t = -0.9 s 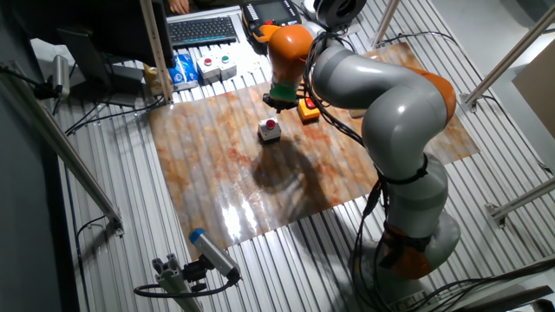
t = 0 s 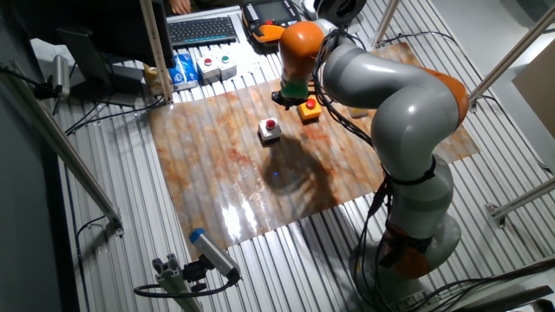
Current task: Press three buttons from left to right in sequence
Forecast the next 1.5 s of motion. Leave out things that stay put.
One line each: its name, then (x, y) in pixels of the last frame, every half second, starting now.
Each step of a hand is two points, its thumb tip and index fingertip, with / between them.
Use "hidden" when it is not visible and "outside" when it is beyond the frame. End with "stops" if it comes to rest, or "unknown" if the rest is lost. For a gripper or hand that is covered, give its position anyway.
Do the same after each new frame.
human hand: (190, 9)/(188, 13) (192, 7)/(190, 11) (196, 3)/(194, 7) (215, 13)/(216, 21)

